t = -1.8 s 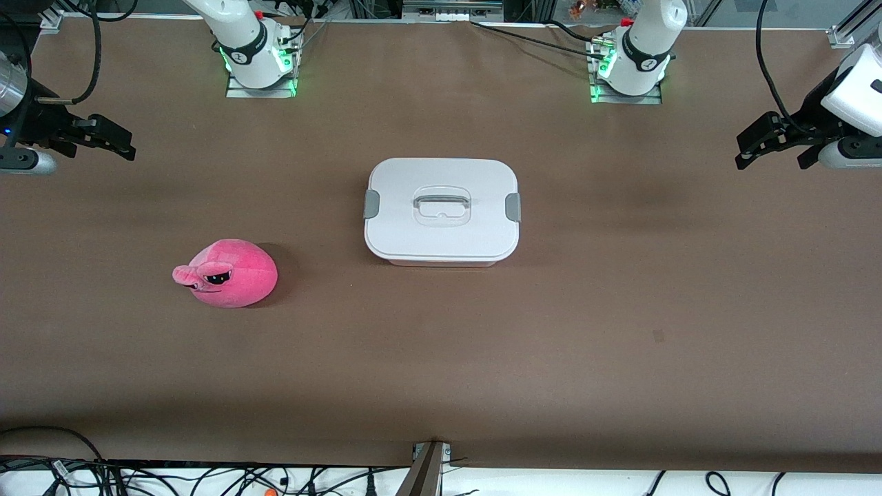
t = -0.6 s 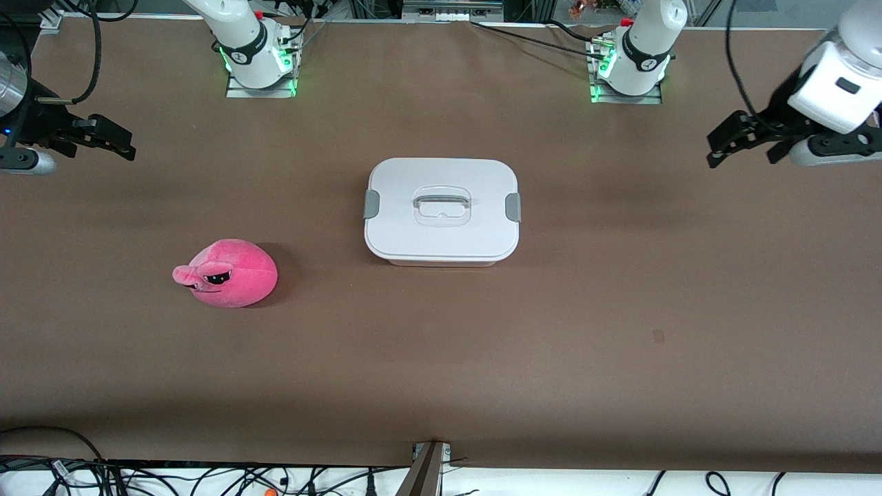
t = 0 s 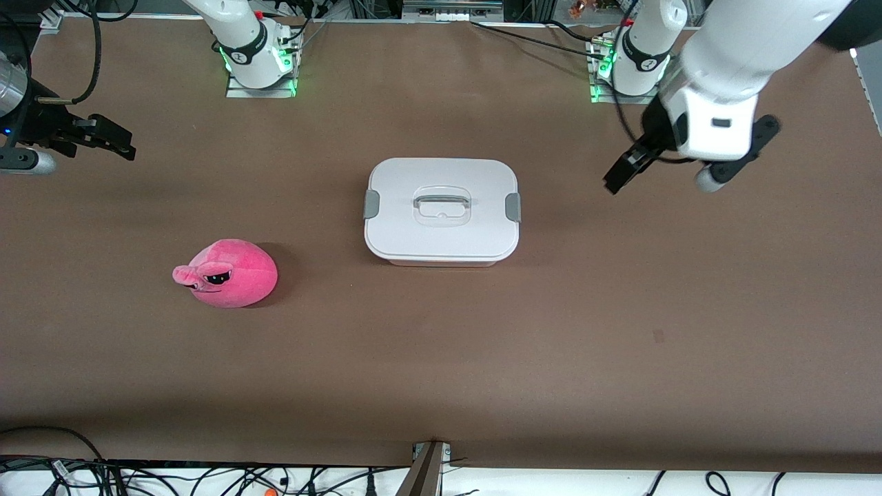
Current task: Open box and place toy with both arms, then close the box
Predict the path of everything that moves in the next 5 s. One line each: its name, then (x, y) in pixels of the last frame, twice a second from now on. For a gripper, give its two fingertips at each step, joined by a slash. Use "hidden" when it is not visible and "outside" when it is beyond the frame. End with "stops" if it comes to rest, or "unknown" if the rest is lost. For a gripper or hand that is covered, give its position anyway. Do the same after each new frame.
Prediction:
robot's left gripper: (608, 189)/(643, 156) (542, 216)/(556, 172) (480, 217)/(482, 174) (442, 223)/(441, 182) (438, 233)/(436, 194) (435, 226)/(433, 186) (439, 217)/(438, 178) (440, 213)/(439, 183) (440, 211)/(439, 188) (441, 202)/(440, 199) (442, 202)/(442, 199)

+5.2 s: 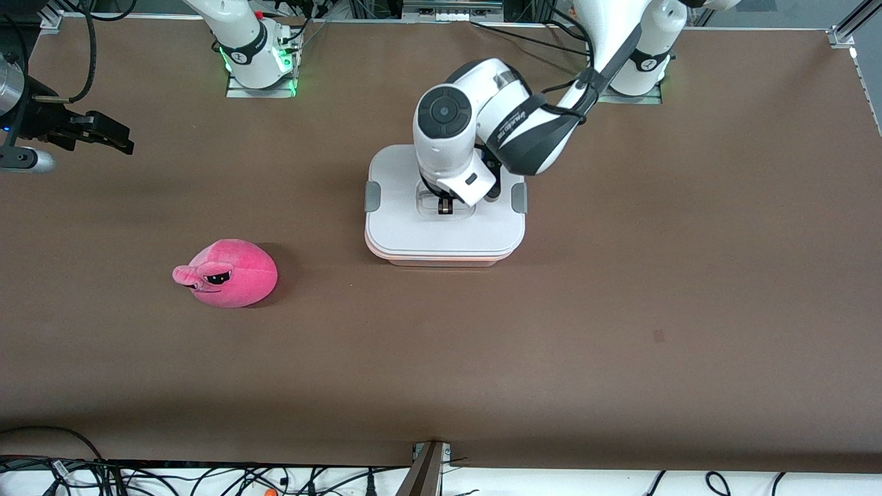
white box lid with grey clips: (445, 201) (503, 194) (566, 197) (636, 216) (676, 225) (712, 229) (734, 235) (748, 241) stops
robot's left gripper: (444, 196)/(444, 193) (479, 175)/(480, 172) (578, 191)/(579, 187) (646, 211)/(647, 208) (680, 221)/(680, 217) (718, 223)/(717, 219) (740, 229)/(738, 225) (752, 234)/(750, 230) stops
robot's right gripper: (76, 146)/(129, 149) (85, 154)/(137, 158) (103, 180)/(157, 176) (126, 225)/(175, 214) (143, 249)/(189, 235) (172, 256)/(214, 253) (185, 249)/(223, 248) (189, 266)/(225, 265) (203, 263)/(226, 263) (209, 269)/(223, 269) (215, 270)/(218, 270)

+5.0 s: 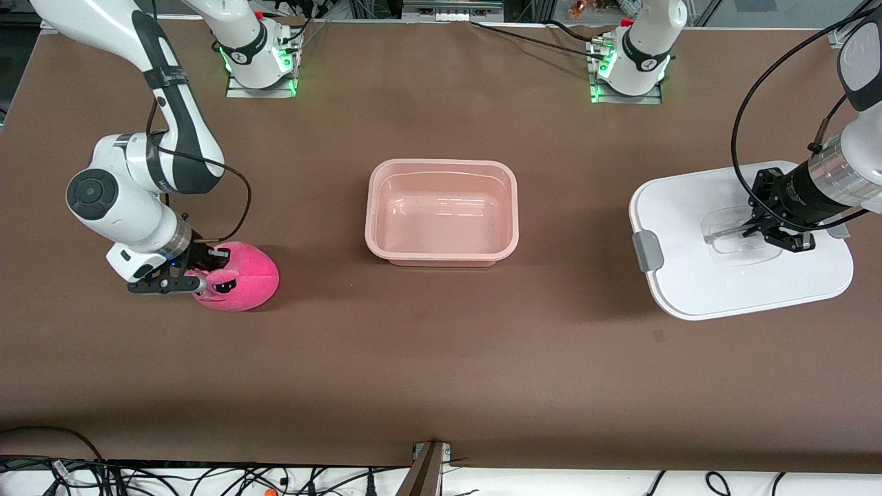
white box lid with grey clips: (741, 240) (741, 240) (740, 240) (740, 240) (740, 240) (740, 240) (740, 240) (728, 236) (669, 219) (582, 205) (497, 192)
pink plush toy: (233, 276) (245, 263) (314, 239) (337, 222) (359, 206) (380, 194) (405, 199) (445, 217) stops
robot's left gripper: (746, 234)/(745, 230) (745, 234)/(744, 230) (745, 234)/(743, 230) (744, 234)/(743, 230) (744, 234)/(743, 230) (744, 233)/(742, 229) (744, 233)/(742, 229) (742, 232)/(741, 229) (670, 209)/(669, 205) (566, 178)/(565, 174) (496, 190)/(495, 187)
robot's right gripper: (215, 270)/(218, 270) (214, 261)/(217, 260) (300, 229)/(303, 228) (361, 177)/(364, 176) (374, 181)/(376, 179) (386, 185)/(388, 183) (405, 189)/(421, 168) (391, 179)/(415, 151) (279, 197)/(322, 171) (188, 203)/(241, 188) (139, 193)/(194, 185)

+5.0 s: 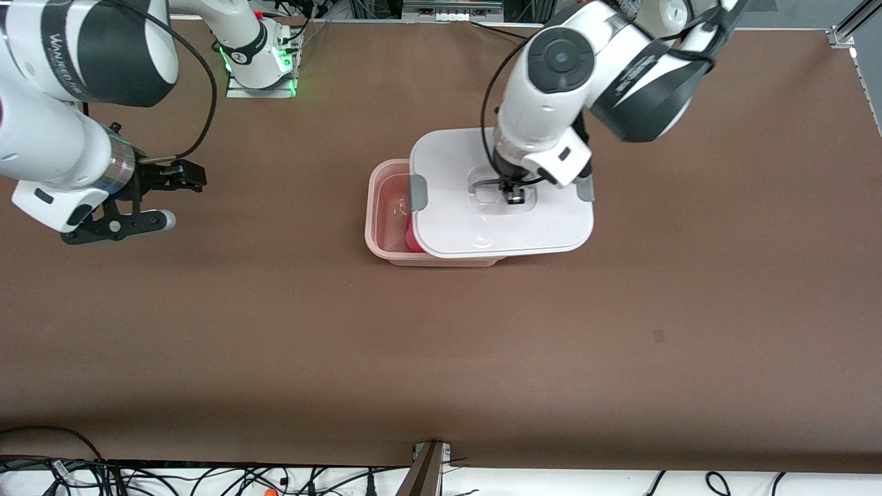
white box lid with grey clips: (502, 192) (444, 196) (441, 199) (441, 203) stops
robot's left gripper: (500, 188)/(500, 185) (443, 190)/(443, 187) (439, 193)/(439, 190) (433, 193)/(434, 190) (444, 202)/(444, 200) (441, 202)/(442, 199) (443, 203)/(443, 201) (442, 202)/(442, 199) (441, 201)/(441, 198) (441, 208)/(441, 190) (445, 217)/(443, 180)
robot's right gripper: (140, 194)/(196, 186) (134, 186)/(185, 177) (140, 168)/(191, 165) (120, 166)/(172, 165) (102, 166)/(153, 171) (105, 161)/(154, 171) (100, 163)/(148, 174) stops

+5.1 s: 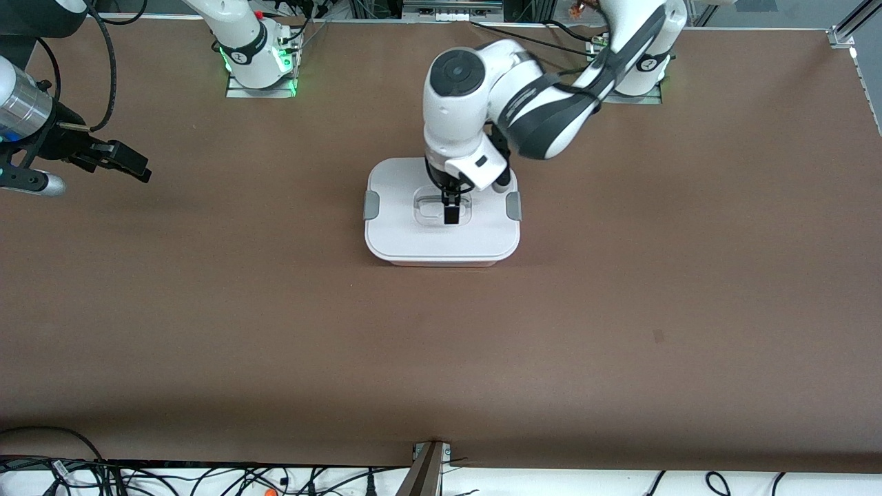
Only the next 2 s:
robot's left gripper: (450, 219)/(449, 180) (537, 215)/(543, 171) (646, 240)/(677, 202) (704, 234)/(758, 223) (740, 229)/(797, 229)

